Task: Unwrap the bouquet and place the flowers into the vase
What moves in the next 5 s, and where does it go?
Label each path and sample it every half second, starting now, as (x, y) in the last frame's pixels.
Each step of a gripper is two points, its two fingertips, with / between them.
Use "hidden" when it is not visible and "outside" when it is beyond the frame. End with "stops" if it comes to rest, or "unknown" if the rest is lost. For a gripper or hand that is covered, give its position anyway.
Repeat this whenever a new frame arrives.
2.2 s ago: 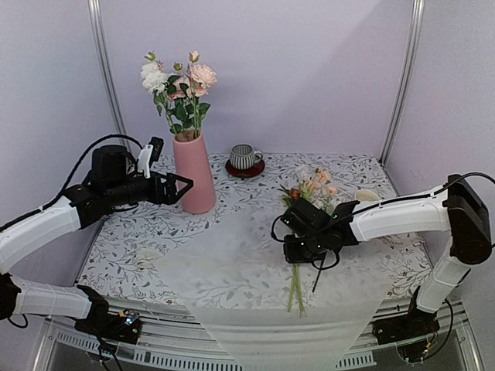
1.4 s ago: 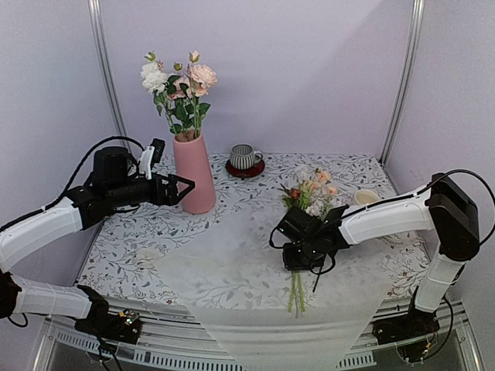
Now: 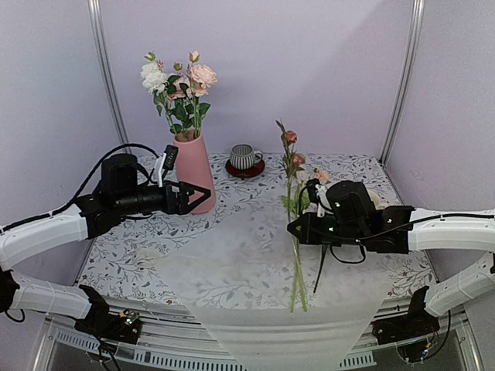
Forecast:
orange rose stem: (292, 193) (281, 179) (260, 175) (242, 176) (239, 173) (237, 169) (232, 163) (228, 159) (228, 159) (227, 159) (224, 166)
robot's left gripper: (194, 191)/(210, 194) (214, 194)/(227, 199) (224, 189)/(233, 197) (244, 198)/(248, 201) (249, 196)/(249, 196) (247, 193)/(247, 193) (244, 188)/(244, 188) (241, 184)/(241, 185) (240, 183)/(240, 183) (240, 184)/(240, 184) (236, 189)/(236, 189)
robot's right gripper: (289, 227)/(290, 227) (283, 224)/(283, 224) (269, 229)/(269, 229) (256, 238)/(256, 237) (254, 240)/(254, 240) (251, 241)/(260, 235) (263, 256)/(271, 250) (267, 270)/(275, 263) (269, 275)/(275, 269) (269, 281)/(272, 277) (264, 289)/(264, 289)

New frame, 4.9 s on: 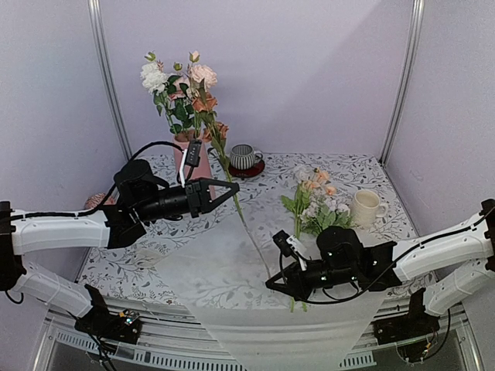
orange rose stem: (226, 163) (218, 176) (212, 175) (200, 156) (187, 137) (177, 115) (168, 91) (159, 67) (163, 82) (169, 107) (169, 112)
robot's left gripper: (238, 187)/(238, 187) (229, 194)/(230, 194) (224, 190)/(224, 190) (218, 183)/(218, 183) (206, 169)/(206, 169) (167, 111)/(168, 111) (136, 49)/(136, 49) (154, 63)/(155, 63) (166, 88)/(167, 88) (161, 122)/(179, 118) (151, 154)/(173, 149)
robot's right gripper: (267, 285)/(267, 285) (258, 298)/(258, 298) (242, 299)/(243, 298) (244, 302)/(246, 300) (261, 272)/(283, 258) (287, 208)/(314, 202) (284, 213)/(311, 204) stops

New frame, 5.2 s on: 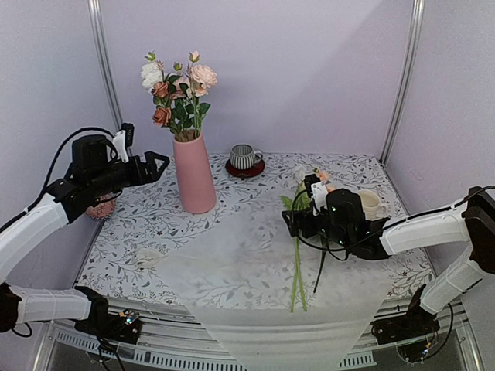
white flower stem: (297, 224) (297, 224) (297, 224) (297, 224) (297, 224) (297, 224) (297, 224) (297, 223) (295, 211) (289, 175) (255, 141)
robot's left gripper: (146, 165)/(169, 160) (151, 184)/(172, 182) (152, 186)/(172, 183) (157, 195)/(175, 192) (161, 200)/(179, 197) (162, 201)/(179, 197) (155, 201)/(176, 194) (147, 202)/(169, 193) (149, 203)/(171, 194) (165, 201)/(179, 191) (199, 194)/(204, 192)
robot's right gripper: (283, 213)/(310, 204) (288, 216)/(315, 212) (291, 227)/(319, 226) (287, 237)/(307, 238) (292, 255)/(303, 255) (295, 273)/(306, 272) (298, 277)/(306, 276) (297, 279)/(305, 278) (298, 273)/(299, 273) (295, 246)/(296, 246) (273, 242)/(273, 242)

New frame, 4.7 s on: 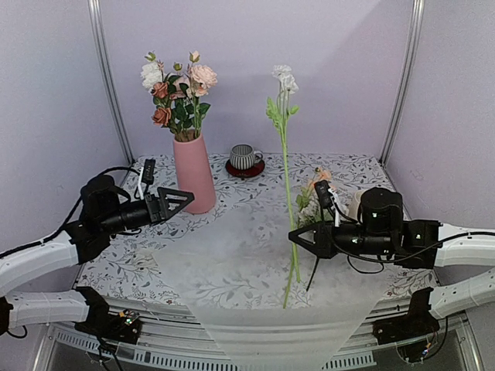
white flower stem: (285, 153) (229, 132) (187, 148) (171, 141) (170, 144) (161, 127) (142, 91) (137, 68) (144, 50) (165, 47) (194, 62)
robot's left gripper: (185, 203)/(193, 196) (201, 185)/(204, 184) (188, 168)/(187, 170) (185, 166)/(185, 166) (187, 174)/(187, 174) (176, 157)/(177, 157) (159, 114)/(160, 113) (152, 86)/(153, 85) (143, 38)/(144, 38) (168, 50)/(169, 50) (190, 86)/(197, 87)
robot's right gripper: (289, 237)/(290, 237) (250, 244)/(251, 243) (226, 263)/(226, 262) (221, 268)/(222, 266) (225, 263)/(240, 243) (271, 214)/(293, 204) (278, 223)/(305, 208) stops

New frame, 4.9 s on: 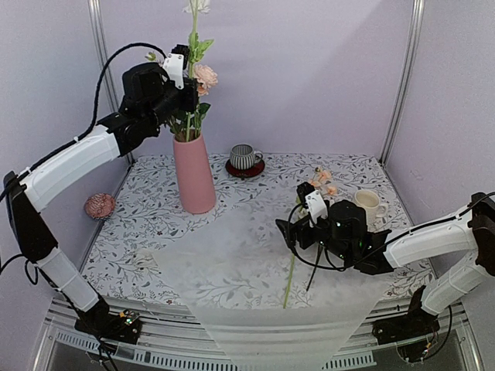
white flower stem: (194, 60) (195, 76) (195, 83) stops
peach flower stem: (306, 221) (306, 221) (306, 221) (306, 221) (306, 221) (305, 221) (305, 220) (305, 220) (295, 207) (282, 189) (267, 173)
robot's left gripper: (192, 81)/(195, 82) (180, 97)/(200, 98) (144, 104)/(167, 99) (169, 191)/(187, 190) (189, 197)/(202, 199) (190, 201)/(203, 203) (191, 201)/(203, 203) (191, 201)/(203, 203) (191, 201)/(203, 203) (193, 201)/(205, 204) (202, 202)/(212, 205)
robot's right gripper: (277, 221)/(305, 205) (277, 221)/(305, 205) (277, 222)/(304, 206) (273, 206)/(299, 205) (282, 226)/(299, 229) (288, 242)/(302, 244) (291, 245)/(303, 246) (296, 244)/(297, 244) (294, 226)/(295, 227) (283, 219)/(284, 219) (273, 217)/(274, 217)

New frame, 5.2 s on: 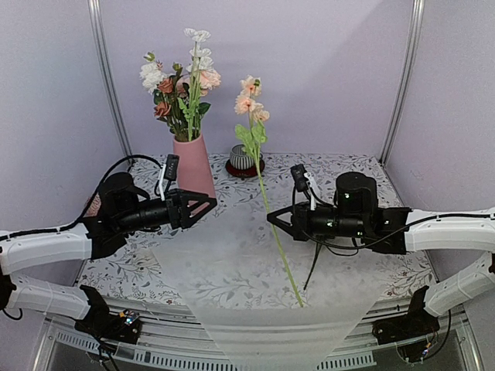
peach flower stem: (260, 169) (247, 169) (227, 180) (224, 178) (221, 165) (213, 154) (191, 135) (166, 109) (141, 80) (121, 55) (128, 48)
robot's left gripper: (208, 198)/(216, 203) (213, 191)/(216, 199) (219, 192)/(222, 201) (227, 197)/(229, 201) (230, 195)/(230, 196) (224, 189)/(224, 190) (203, 166)/(204, 166) (171, 138)/(173, 138) (140, 107)/(142, 107) (124, 61)/(126, 61) (130, 47)/(133, 46)
robot's right gripper: (268, 218)/(269, 218) (258, 226)/(258, 225) (243, 241)/(243, 241) (240, 241)/(240, 241) (238, 240)/(242, 236) (253, 220)/(275, 210) (282, 199)/(313, 192) (291, 215)/(321, 204) stops

